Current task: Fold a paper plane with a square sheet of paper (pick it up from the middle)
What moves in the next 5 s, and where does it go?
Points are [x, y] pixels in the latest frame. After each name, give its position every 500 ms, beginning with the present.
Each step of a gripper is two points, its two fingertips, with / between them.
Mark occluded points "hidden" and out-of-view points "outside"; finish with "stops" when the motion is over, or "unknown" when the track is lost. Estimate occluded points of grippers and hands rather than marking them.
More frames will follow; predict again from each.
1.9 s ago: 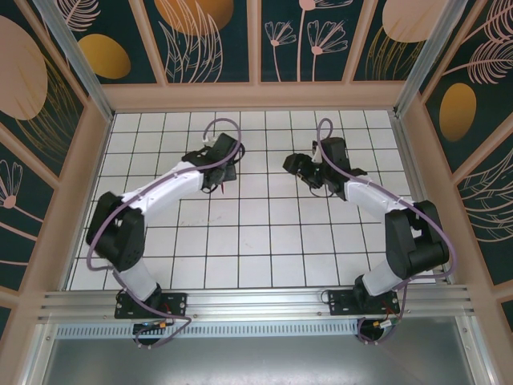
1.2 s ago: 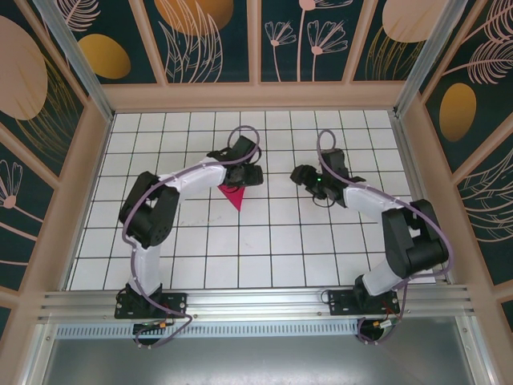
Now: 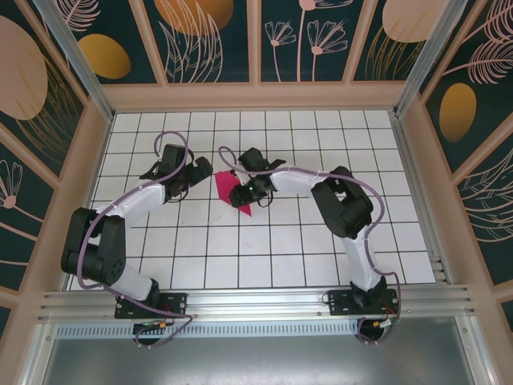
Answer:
red folded paper: [233, 189] [246, 194] [246, 194] [248, 194] stops
robot's left gripper: [184, 182]/[205, 168] [192, 185]/[212, 171] [206, 195]/[220, 180] [222, 203]/[234, 189] [231, 206]/[240, 194] [235, 204]/[242, 194] [236, 204]/[244, 194] [234, 205]/[243, 193] [239, 204]/[244, 197] [242, 200]/[242, 199] [242, 196]/[243, 196]
robot's right gripper: [234, 203]/[243, 200] [243, 192]/[253, 191] [246, 194]/[255, 195] [251, 196]/[259, 199] [253, 195]/[259, 198] [254, 194]/[260, 198] [254, 194]/[260, 198] [256, 193]/[262, 198] [256, 193]/[262, 198] [257, 183]/[270, 187] [254, 213]/[267, 202]

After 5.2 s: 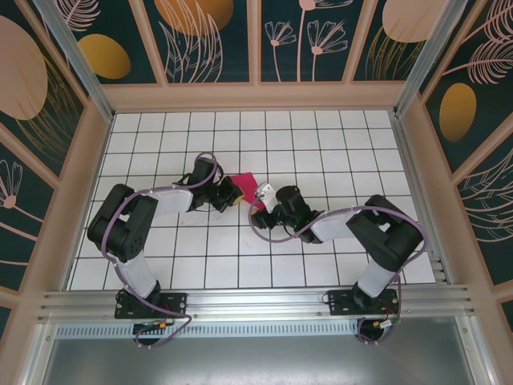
robot's left gripper: [242, 196]/[243, 196] [242, 197]/[243, 196] [242, 196]/[244, 193] [220, 179]/[227, 169] [222, 192]/[228, 183] [234, 192]/[238, 187] [237, 196]/[241, 192] [239, 198]/[241, 194] [242, 197]/[244, 195] [244, 198]/[246, 197] [247, 196]/[248, 195]
robot's right gripper: [251, 212]/[262, 201] [250, 206]/[258, 197] [252, 201]/[253, 200] [252, 200]/[252, 200] [252, 198]/[252, 198] [249, 201]/[250, 201] [250, 202]/[250, 202] [252, 201]/[252, 201] stops

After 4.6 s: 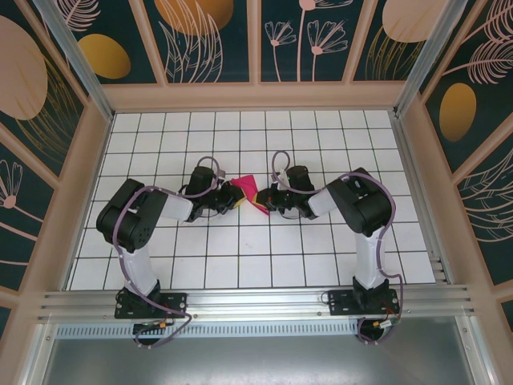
robot's left gripper: [245, 198]/[246, 196] [247, 196]/[248, 195] [248, 197]/[249, 196] [248, 197]/[249, 196] [248, 196]/[250, 195] [248, 196]/[251, 193] [253, 202]/[255, 200] [256, 199]/[257, 198] [256, 200]/[257, 199] [256, 200]/[258, 198] [254, 196]/[257, 193]
robot's right gripper: [254, 200]/[254, 200] [254, 200]/[254, 200] [253, 200]/[254, 200] [254, 202]/[257, 203] [258, 206]/[258, 206] [261, 205]/[261, 205] [262, 205]/[262, 205] [262, 206]/[262, 206] [262, 206]/[264, 207] [264, 210]/[265, 210] [267, 209]/[267, 209]

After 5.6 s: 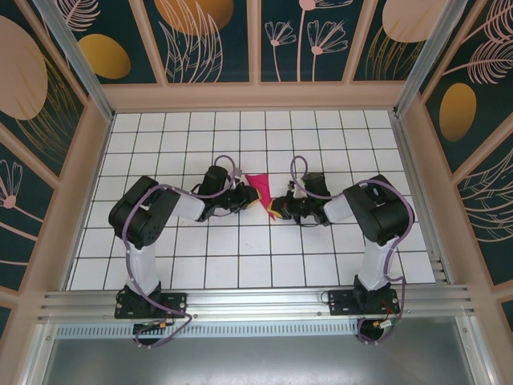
robot's left gripper: [259, 198]/[261, 197] [265, 200]/[266, 199] [265, 200]/[266, 200] [263, 188]/[268, 185] [257, 189]/[261, 186] [265, 189]/[268, 188] [266, 190]/[268, 188] [266, 190]/[268, 188] [266, 190]/[268, 188] [262, 182]/[265, 179] [244, 190]/[249, 187]
robot's right gripper: [269, 209]/[269, 209] [268, 209]/[269, 209] [270, 212]/[271, 212] [272, 212]/[272, 212] [274, 212]/[274, 212] [273, 212]/[274, 213] [273, 208]/[275, 210] [273, 194]/[276, 196] [272, 192]/[276, 194] [270, 194]/[270, 195] [265, 198]/[266, 198]

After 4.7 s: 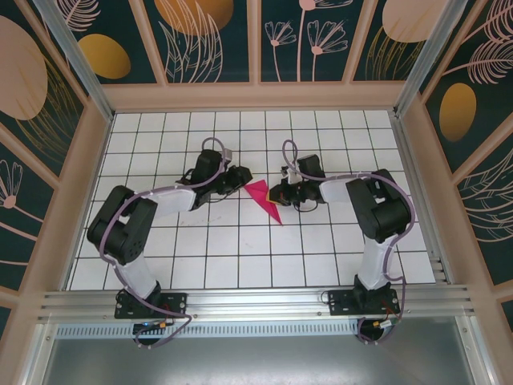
robot's left gripper: [249, 179]/[253, 176] [246, 193]/[250, 190] [247, 195]/[250, 193] [247, 195]/[250, 192] [247, 194]/[251, 191] [247, 191]/[250, 188] [248, 191]/[252, 188] [253, 192]/[256, 190] [258, 192]/[261, 189] stops
robot's right gripper: [267, 198]/[267, 198] [265, 199]/[266, 199] [258, 199]/[262, 199] [255, 202]/[263, 201] [257, 200]/[261, 199] [262, 201]/[262, 201] [263, 197]/[263, 197] [264, 201]/[264, 201] stops

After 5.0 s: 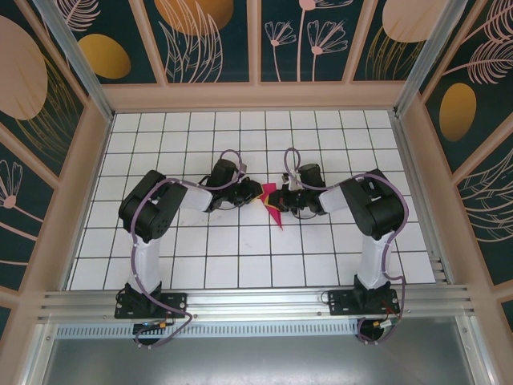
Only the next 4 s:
robot's right gripper: [266, 202]/[266, 203] [264, 198]/[269, 201] [270, 200]/[276, 203] [274, 206]/[280, 208] [274, 210]/[278, 211] [273, 212]/[276, 212] [276, 212]/[276, 212] stops

